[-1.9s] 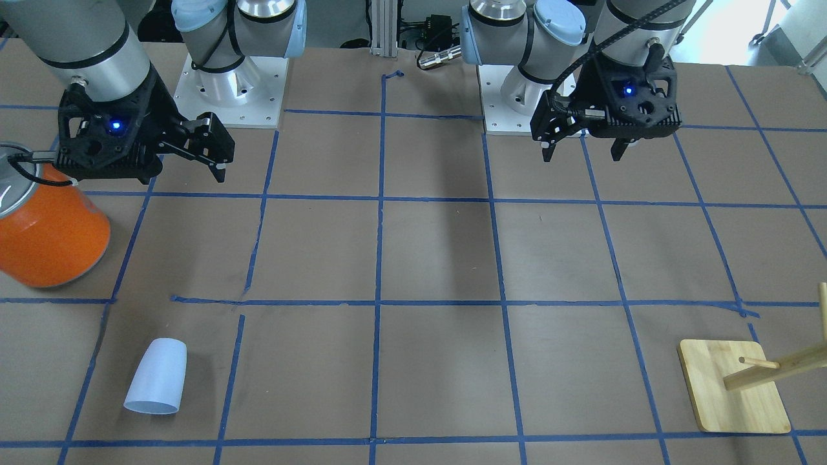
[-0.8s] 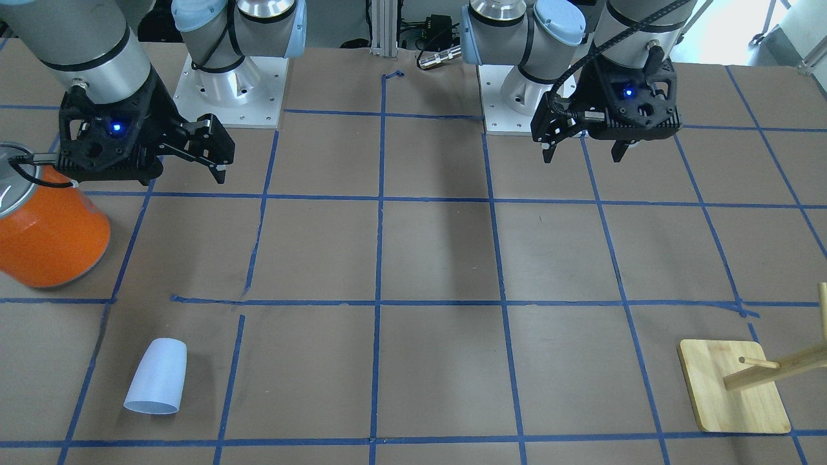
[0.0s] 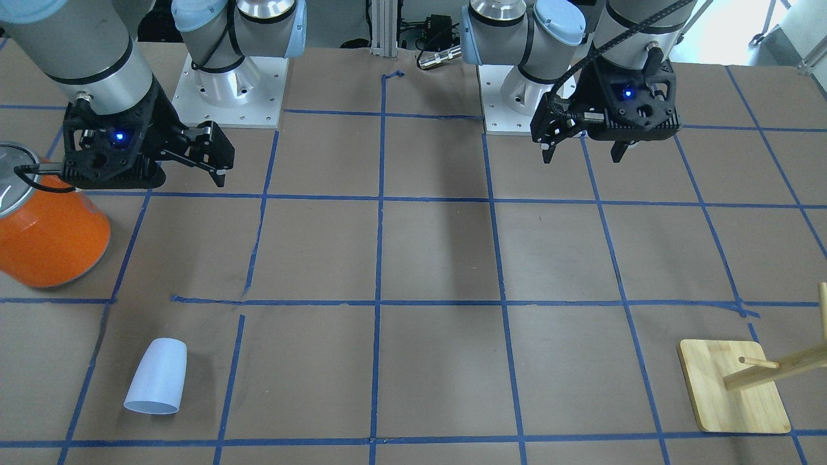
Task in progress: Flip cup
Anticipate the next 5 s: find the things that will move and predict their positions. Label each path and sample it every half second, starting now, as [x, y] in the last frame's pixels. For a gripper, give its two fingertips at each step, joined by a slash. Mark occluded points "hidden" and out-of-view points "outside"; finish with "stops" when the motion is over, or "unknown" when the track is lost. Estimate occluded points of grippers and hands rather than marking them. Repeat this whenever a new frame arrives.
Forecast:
pale blue cup: [156, 377] [156, 377] [156, 377] [156, 377] [157, 377] [159, 377] [163, 378] [175, 383] [210, 380] [298, 360] [386, 341]
robot's right gripper: [219, 183]/[152, 184] [176, 194]/[104, 194] [159, 281]/[90, 283] [172, 347]/[111, 349] [194, 365]/[137, 365] [189, 371]/[134, 369] [188, 380]/[134, 378] [188, 391]/[143, 389] [234, 390]/[185, 397] [353, 360]/[316, 390] [417, 327]/[408, 363]

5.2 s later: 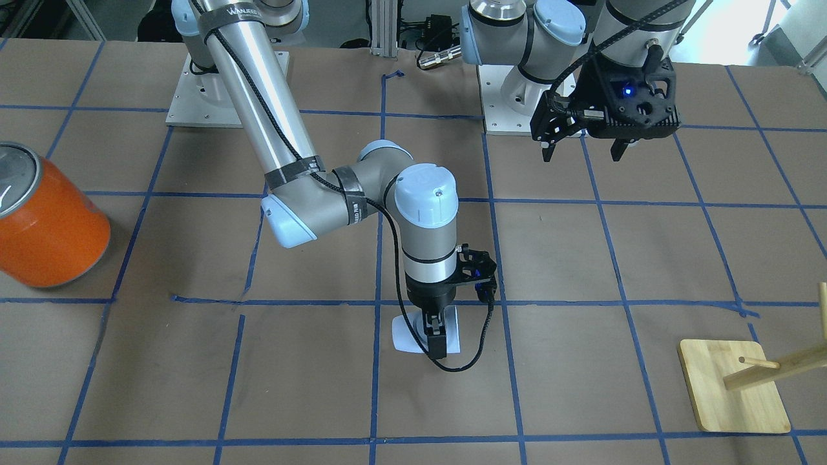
robot's left gripper: [609, 159]/[547, 160] [610, 159]/[547, 160] [610, 159]/[547, 160] [609, 159]/[547, 161] [609, 159]/[547, 161] [610, 162]/[547, 163] [599, 206]/[537, 206] [551, 251]/[499, 251] [517, 272]/[471, 273] [481, 298]/[441, 300] [446, 309]/[412, 313]
robot's right gripper: [431, 320]/[434, 355] [433, 315]/[444, 348] [430, 312]/[441, 345] [431, 308]/[442, 347] [403, 300]/[404, 345] [287, 292]/[245, 337] [231, 249]/[164, 262] [222, 229]/[156, 228] [223, 207]/[157, 203] [222, 192]/[156, 187] [217, 194]/[150, 189]

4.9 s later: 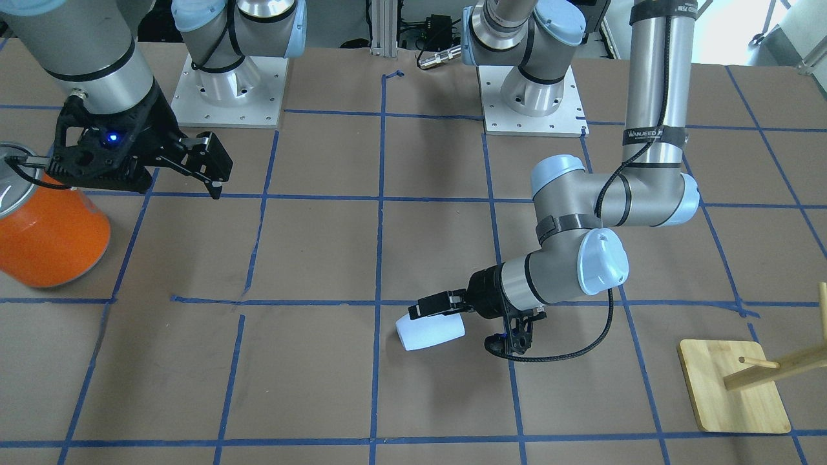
pale blue cup: [430, 324] [427, 324] [423, 323] [476, 336] [544, 352] [572, 362] [584, 361] [591, 356] stops
robot's left gripper: [449, 308]/[414, 311] [427, 317]/[408, 320] [419, 324]/[415, 325] [448, 346]/[445, 348] [509, 349]/[505, 350] [562, 352]/[557, 352] [574, 353]/[570, 352] [579, 350]/[572, 349] [607, 345]/[561, 338] [642, 305]/[578, 298] [639, 240]/[570, 237]

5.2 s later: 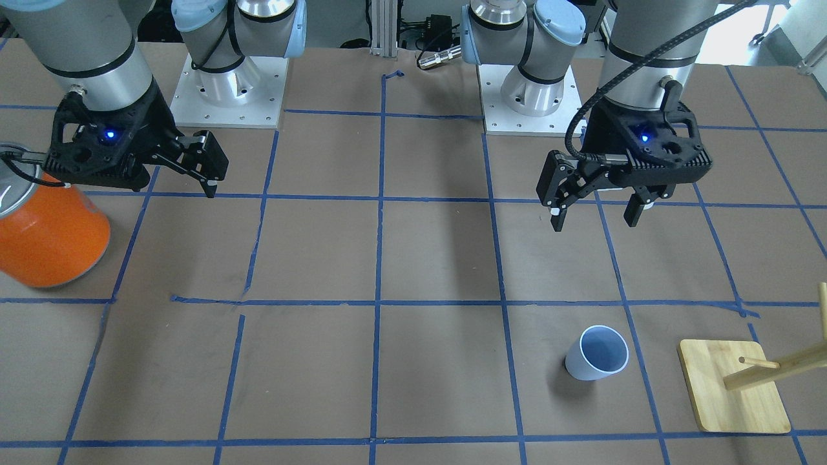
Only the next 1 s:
robot's left gripper: [629, 229]/[560, 230] [604, 215]/[541, 220] [592, 180]/[531, 185]

